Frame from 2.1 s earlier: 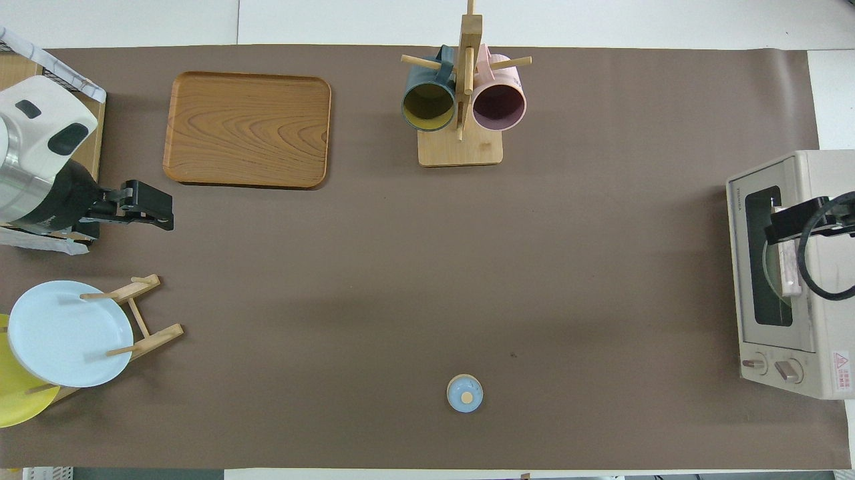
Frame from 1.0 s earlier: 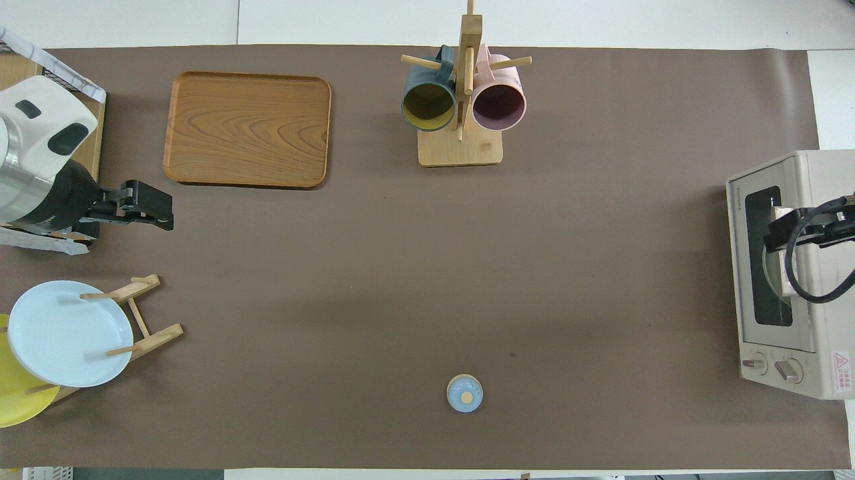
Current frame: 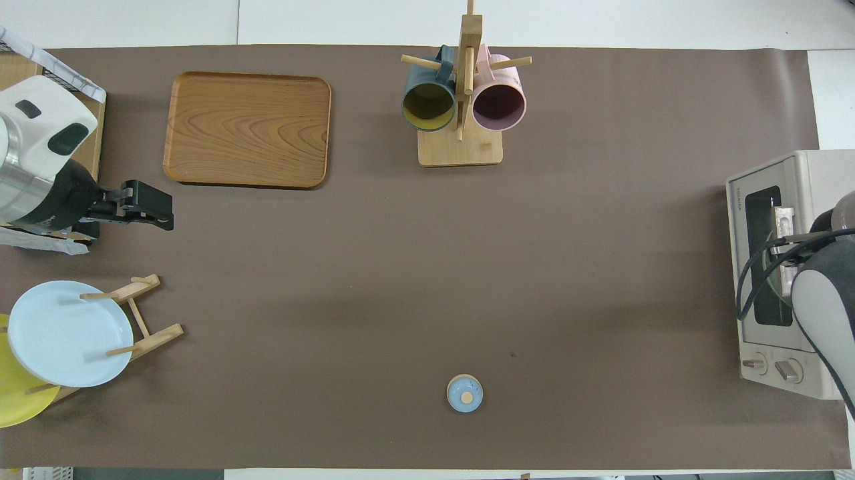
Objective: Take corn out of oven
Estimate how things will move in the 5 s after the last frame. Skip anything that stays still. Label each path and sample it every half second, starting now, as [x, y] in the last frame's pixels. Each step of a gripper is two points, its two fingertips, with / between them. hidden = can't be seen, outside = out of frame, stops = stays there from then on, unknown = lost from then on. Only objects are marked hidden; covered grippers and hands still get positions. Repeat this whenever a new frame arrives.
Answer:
toaster oven door: [771, 255] [771, 255] [764, 255] [734, 257] [703, 259] [695, 261] stops
robot's right gripper: [793, 258]/[793, 258] [798, 263]/[798, 263] [790, 264]/[789, 264] [723, 261]/[722, 261] [657, 253]/[656, 253] [642, 255]/[642, 255] [636, 253]/[635, 253] [706, 262]/[692, 262] [719, 266]/[703, 267] [719, 271]/[709, 272] [687, 261]/[685, 261]

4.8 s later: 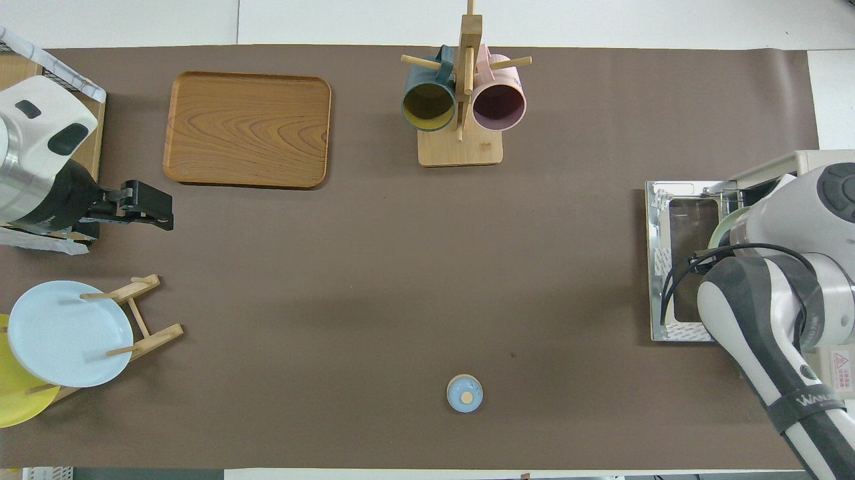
toaster oven door: [693, 261] [693, 261] [693, 261] [693, 261] [693, 261] [693, 261] [693, 261] [693, 261] [693, 261] [714, 258] [751, 255]
light green plate: [756, 255] hidden [508, 263] [478, 267] stops
yellow corn cob: hidden hidden [524, 269] [492, 276] hidden [465, 265] stops
robot's left gripper: [162, 218]/[91, 226] [162, 218]/[91, 227] [162, 218]/[91, 227] [162, 218]/[91, 227] [162, 215]/[91, 224] [187, 211]/[118, 216] [331, 245]/[270, 237] [439, 279]/[386, 261] [486, 280]/[439, 262] [474, 252]/[429, 238] [482, 266]/[438, 251]
robot's right gripper: [714, 268]/[713, 268] [627, 253]/[625, 253] [476, 260]/[475, 260] [424, 268]/[422, 267] [450, 244]/[435, 244] [569, 212]/[569, 212] [621, 255]/[621, 255] [638, 266]/[637, 266] [645, 266]/[645, 266] [673, 263]/[672, 264] [764, 258]/[763, 259]

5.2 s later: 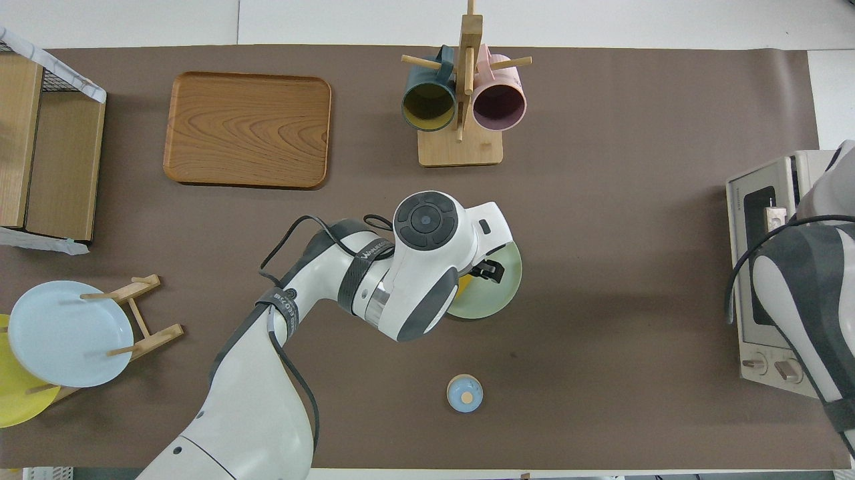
yellow corn cob: [468, 267] [467, 266] [464, 262] [437, 234] [306, 158] [247, 123] [241, 106] [246, 105] [254, 119] stops
robot's left gripper: [485, 268]/[441, 252] [481, 271]/[437, 255] [475, 267]/[449, 259] [449, 238]/[421, 234] [317, 163]/[288, 167] [256, 119]/[228, 126] [255, 111]/[229, 118] [259, 108]/[234, 115] [269, 108]/[224, 118] [231, 108]/[179, 120] [168, 140]/[101, 154]
robot's right gripper: [788, 260]/[787, 260] [815, 269]/[814, 270] [842, 259]/[823, 263] outside/[778, 250] [850, 233]/[771, 243] [841, 236]/[761, 245] [842, 236]/[762, 245] [847, 236]/[766, 244] outside/[787, 243] outside/[780, 243] [850, 231]/[771, 237]

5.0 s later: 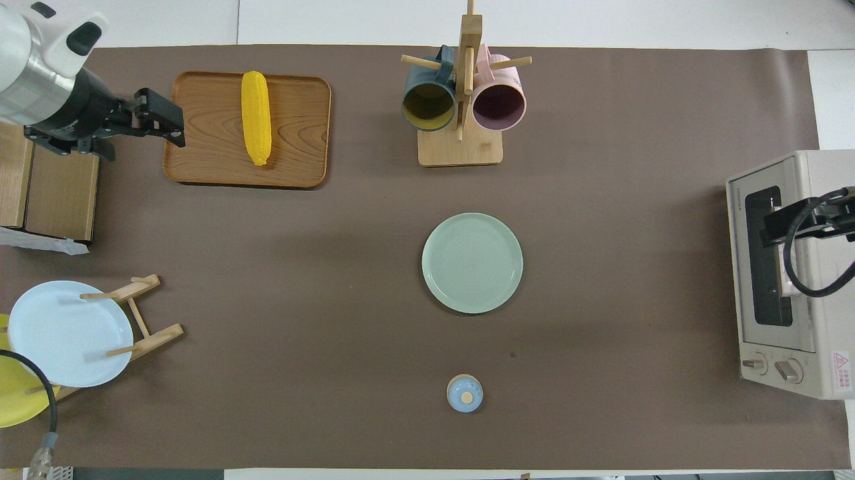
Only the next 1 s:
robot's left gripper: [174, 134]/[108, 147] [124, 212]/[46, 227] [151, 229]/[76, 241]

